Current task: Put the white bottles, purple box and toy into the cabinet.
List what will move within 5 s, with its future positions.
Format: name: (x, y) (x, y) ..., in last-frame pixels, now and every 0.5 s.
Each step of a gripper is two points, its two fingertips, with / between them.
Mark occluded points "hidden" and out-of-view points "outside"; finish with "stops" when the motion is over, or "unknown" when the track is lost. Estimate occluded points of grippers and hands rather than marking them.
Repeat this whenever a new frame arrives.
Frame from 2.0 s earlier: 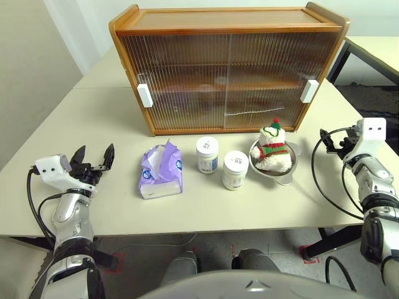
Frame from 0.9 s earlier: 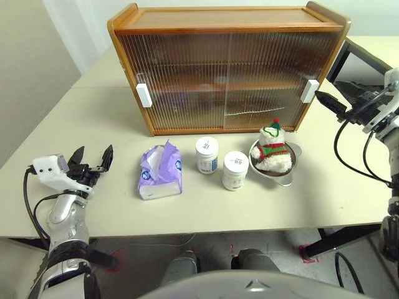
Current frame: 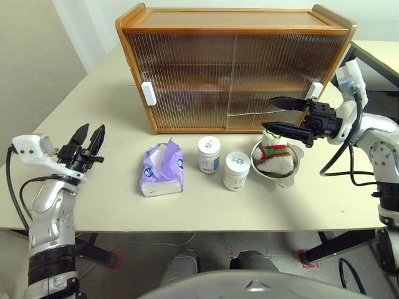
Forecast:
ribbed glass sliding door: (187, 81) (187, 81) (187, 81) (187, 81) (197, 82) (222, 82) (254, 82) (265, 82) stops
left gripper: (89, 123)/(104, 124) (128, 100)/(131, 101) (140, 100)/(142, 102) (142, 99)/(145, 101) (155, 98)/(157, 100) (176, 96)/(178, 98) (207, 95)/(209, 97) (209, 98)/(213, 101) (173, 113)/(188, 120) (142, 130)/(166, 139) (138, 154)/(161, 162)
right gripper: (261, 124)/(269, 100) (260, 123)/(267, 99) (258, 122)/(265, 97) (262, 116)/(269, 92) (264, 119)/(270, 94) (264, 118)/(270, 94) (265, 118)/(272, 94) (265, 116)/(272, 92) (262, 118)/(268, 94) (260, 119)/(264, 95) (260, 120)/(264, 96)

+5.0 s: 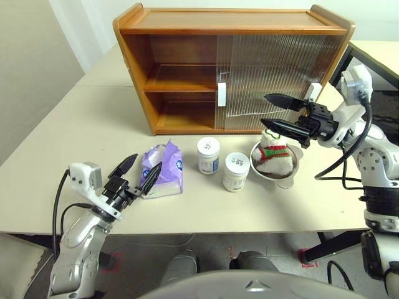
purple tissue pack: (161, 171) (161, 171) (161, 171) (163, 149) (165, 122) (168, 88) (169, 78) (177, 73) (181, 72) stops
left gripper: (138, 154)/(161, 162) (134, 172)/(158, 179) (139, 170)/(160, 177) (143, 142)/(155, 147) (144, 109)/(153, 113) (147, 70)/(152, 72) (151, 61)/(155, 63) (160, 59)/(164, 60) (161, 54)/(174, 55) (153, 44)/(176, 43) (176, 68)/(180, 69)

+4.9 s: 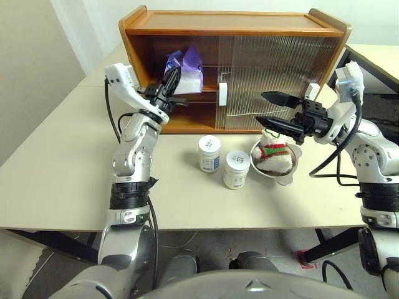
ribbed glass sliding door: (264, 82) (264, 82) (264, 82) (264, 82) (264, 82) (261, 82) (261, 82) (260, 81) (258, 80) stops
purple tissue pack: (184, 72) (183, 71) (182, 71) (182, 67) (183, 63) (182, 63) (182, 64) (180, 63) (179, 63) stops
left gripper: (176, 67)/(180, 67) (176, 73)/(180, 74) (175, 80)/(179, 80) (175, 80)/(179, 80) (174, 76)/(178, 77) (179, 71)/(189, 72) (171, 120)/(189, 132) (181, 148)/(197, 166) (192, 149)/(206, 168) (197, 149)/(213, 168) (199, 150)/(212, 164)

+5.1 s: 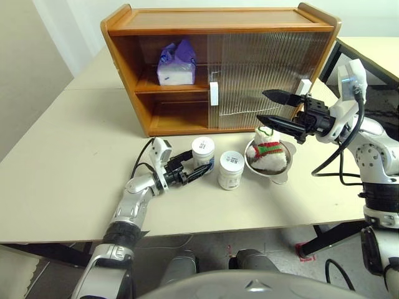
ribbed glass sliding door: (255, 80) (257, 80) (257, 80) (259, 80) (257, 80) (251, 80) (245, 79) (248, 79) (255, 80) stops
purple tissue pack: (176, 65) (180, 64) (180, 64) (181, 64) (180, 64) (173, 65) (165, 66) (168, 66) (176, 65) (181, 64) (179, 64)
white bottle with blue label: (203, 156) (185, 118) (179, 113) (180, 109) (179, 110) (180, 110) (180, 110) (183, 109) (188, 109) stops
left gripper: (199, 150)/(212, 164) (178, 116)/(196, 123) (171, 113)/(190, 117) (171, 109)/(190, 112) (170, 110)/(190, 113) (171, 110)/(190, 112) (170, 109)/(191, 111) (165, 111)/(187, 112) (159, 115)/(179, 116) (158, 115)/(171, 116) (166, 109)/(170, 110)
right gripper: (256, 116)/(262, 92) (256, 116)/(262, 93) (256, 116)/(262, 93) (256, 116)/(262, 93) (256, 116)/(262, 92) (261, 116)/(269, 91) (265, 116)/(273, 91) (264, 117)/(271, 92) (261, 117)/(267, 92) stops

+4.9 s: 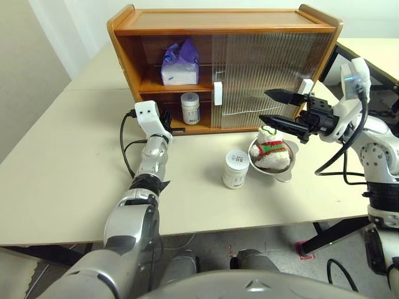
ribbed glass sliding door: (258, 80) (255, 80) (252, 80) (241, 79) (238, 78) (249, 78) (253, 78) (251, 78) (244, 78) stops
purple tissue pack: (180, 64) (176, 65) (173, 65) (162, 67) (158, 67) (169, 65) (173, 64) (171, 64) (165, 65) stops
white bottle with blue label: (190, 108) (188, 109) (186, 109) (193, 108) (193, 108) (202, 106) (205, 106) (203, 106) (198, 107) stops
white bottle with pale label: (236, 169) (234, 169) (232, 169) (226, 169) (223, 169) (230, 169) (232, 169) (230, 169) (226, 168) (224, 168) (206, 143)
left gripper: (165, 110)/(169, 110) (171, 108)/(175, 109) (174, 111)/(178, 112) (182, 110)/(186, 111) (172, 113)/(177, 114) (181, 132)/(190, 138) (201, 151)/(211, 173) (218, 161)/(223, 188) (224, 159)/(231, 184) (223, 161)/(231, 181) (202, 139)/(214, 153)
right gripper: (259, 116)/(264, 92) (259, 117)/(264, 92) (261, 116)/(268, 91) (267, 117)/(276, 92) (266, 116)/(273, 92) (259, 114)/(265, 89) (257, 115)/(263, 91) (257, 115)/(263, 90) (261, 116)/(268, 91) stops

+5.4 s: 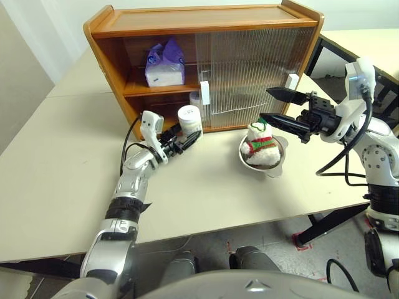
ribbed glass sliding door: (244, 78) (244, 78) (242, 77) (229, 77) (217, 76) (214, 76) (220, 76) (235, 76) (254, 77) (248, 77) (242, 77)
purple tissue pack: (165, 65) (166, 65) (163, 66) (149, 68) (135, 70) (132, 71) (139, 70) (155, 66) (175, 63) (170, 64) (165, 65)
white bottle with blue label: (199, 106) (199, 106) (197, 106) (187, 107) (177, 108) (175, 108) (180, 107) (193, 106) (208, 104) hidden hidden
white bottle with pale label: (191, 123) (178, 116) (172, 113) (166, 111) (154, 111) (147, 112) (148, 111) (158, 108) (174, 105) (170, 106) (165, 107)
left gripper: (185, 121)/(201, 131) (170, 117)/(189, 121) (163, 114)/(182, 117) (157, 112)/(177, 114) (144, 113)/(164, 114) (136, 114)/(160, 114) (134, 117)/(159, 118) (148, 118)/(169, 121) (172, 116)/(188, 121) (201, 107)/(208, 111) (217, 97)/(221, 98)
right gripper: (259, 114)/(266, 90) (259, 114)/(266, 90) (262, 116)/(269, 92) (266, 119)/(276, 95) (270, 119)/(280, 94) (271, 117)/(281, 93) (267, 116)/(275, 92) (262, 117)/(269, 93) (258, 119)/(264, 95) (259, 119)/(266, 95) (262, 119)/(270, 96)

